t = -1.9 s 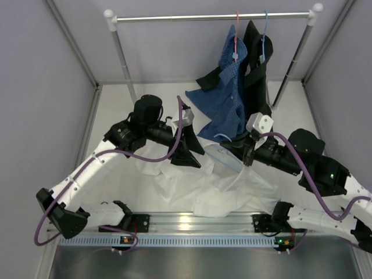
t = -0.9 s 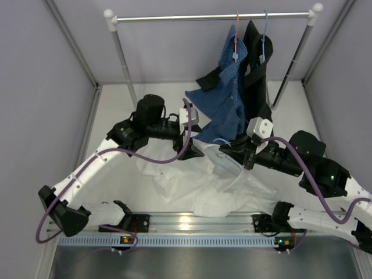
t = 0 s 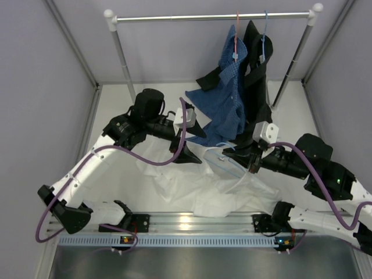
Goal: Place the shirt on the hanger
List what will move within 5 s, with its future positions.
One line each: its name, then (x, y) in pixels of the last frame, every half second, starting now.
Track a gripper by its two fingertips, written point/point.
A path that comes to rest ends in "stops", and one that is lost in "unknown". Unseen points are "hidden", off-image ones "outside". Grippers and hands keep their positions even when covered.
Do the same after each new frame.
white shirt: (207, 181) (207, 181) (206, 181) (208, 182) (207, 183) (206, 184) (206, 185) (206, 185) (207, 183) (194, 151) (185, 120)
light blue hanger: (221, 161) (221, 164) (220, 164) (220, 161) (217, 163) (217, 165) (218, 166) (218, 166) (218, 158) (199, 106) (191, 53)
robot's left gripper: (206, 137)/(202, 162) (202, 138)/(200, 159) (205, 146)/(203, 157) (204, 155)/(204, 155) (198, 155)/(197, 156) (198, 158)/(198, 159) (200, 159)/(200, 160) (200, 160)/(200, 160) (198, 128)/(197, 155) (104, 116)/(132, 117) (95, 144)/(120, 140)
robot's right gripper: (222, 151)/(222, 150) (221, 155)/(221, 154) (218, 156)/(219, 155) (221, 153)/(223, 146) (250, 157)/(266, 138) (253, 178)/(262, 158) (237, 173)/(241, 160) (233, 172)/(233, 170) (232, 165)/(232, 164) (213, 125)/(214, 124) (191, 72)/(192, 72)

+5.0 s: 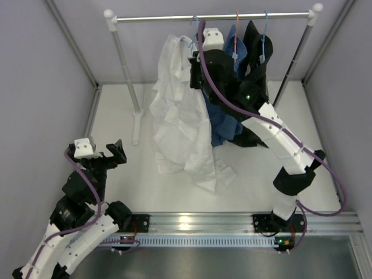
light blue hanger: (191, 49) (191, 44) (192, 45) (198, 34) (195, 43) (190, 45) stops
robot's left gripper: (95, 144)/(120, 140) (100, 142)/(125, 138) (104, 141)/(128, 138) (105, 141)/(129, 139) (104, 142)/(128, 140) (104, 142)/(128, 140) (102, 142)/(126, 138) (107, 148)/(130, 144) (110, 150)/(133, 147) (112, 150)/(135, 147) (113, 150)/(136, 147)
robot's right gripper: (192, 69)/(193, 69) (192, 61)/(193, 61) (193, 64)/(194, 63) (195, 47)/(196, 47) (194, 58)/(195, 58) (175, 66)/(199, 62) (211, 79)/(239, 75) (256, 138)/(282, 137) (267, 143)/(294, 145) (270, 145)/(297, 148) (268, 146)/(295, 148)

